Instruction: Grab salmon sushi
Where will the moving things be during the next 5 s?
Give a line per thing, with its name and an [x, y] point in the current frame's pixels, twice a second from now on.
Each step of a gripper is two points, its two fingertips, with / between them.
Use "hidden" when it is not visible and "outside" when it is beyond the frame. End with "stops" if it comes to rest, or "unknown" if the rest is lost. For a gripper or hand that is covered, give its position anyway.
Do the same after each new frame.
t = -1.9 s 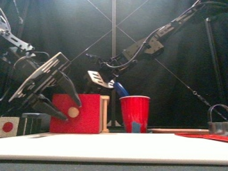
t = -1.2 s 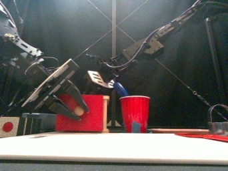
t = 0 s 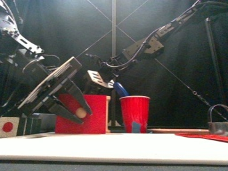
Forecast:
left gripper: [91, 114]/[83, 123] [93, 115]/[84, 124] [95, 117]/[86, 125] [98, 116]/[88, 126] [98, 114]/[85, 127] [93, 108]/[74, 126] [64, 90]/[45, 111] [55, 60]/[44, 81] [65, 37]/[65, 55] [69, 37]/[71, 51] [70, 46]/[71, 58]
right gripper: [82, 99]/[86, 102] [82, 99]/[86, 102] [81, 99]/[86, 101] [81, 99]/[86, 101] [82, 99]/[86, 101] [82, 99]/[86, 101] [82, 99]/[86, 101] [82, 93]/[86, 95] [89, 73]/[91, 74] [94, 61]/[96, 63] [97, 61]/[99, 64]

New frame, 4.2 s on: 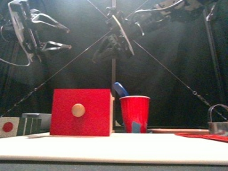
left gripper: [68, 31]/[71, 47] [69, 41]/[71, 54] [71, 50]/[71, 61] [75, 52]/[74, 62] [80, 47]/[78, 57] [78, 55]/[76, 64] [75, 63]/[73, 70] [72, 71]/[69, 76] [70, 75]/[67, 80] [69, 76]/[66, 81] [68, 77]/[65, 82]
right gripper: [93, 61]/[95, 62] [95, 61]/[97, 64] [98, 61]/[100, 65] [97, 65]/[103, 74] [103, 74]/[108, 79] [101, 73]/[106, 79] [98, 71]/[104, 79] [89, 83]/[95, 91] [82, 96]/[89, 104] [83, 102]/[89, 110] [82, 104]/[89, 112]

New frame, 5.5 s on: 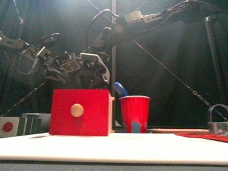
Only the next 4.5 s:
left gripper: [68, 77]/[65, 83] [68, 77]/[65, 83] [68, 78]/[64, 83] [67, 79]/[63, 84] [67, 79]/[63, 85] [67, 80]/[62, 85] stops
right gripper: [83, 105]/[89, 114] [83, 106]/[89, 114] [85, 107]/[90, 114] [85, 109]/[89, 115] [85, 110]/[89, 116] [86, 110]/[90, 115] [82, 103]/[86, 109] [80, 102]/[86, 111] [79, 106]/[86, 116] [78, 111]/[85, 121]

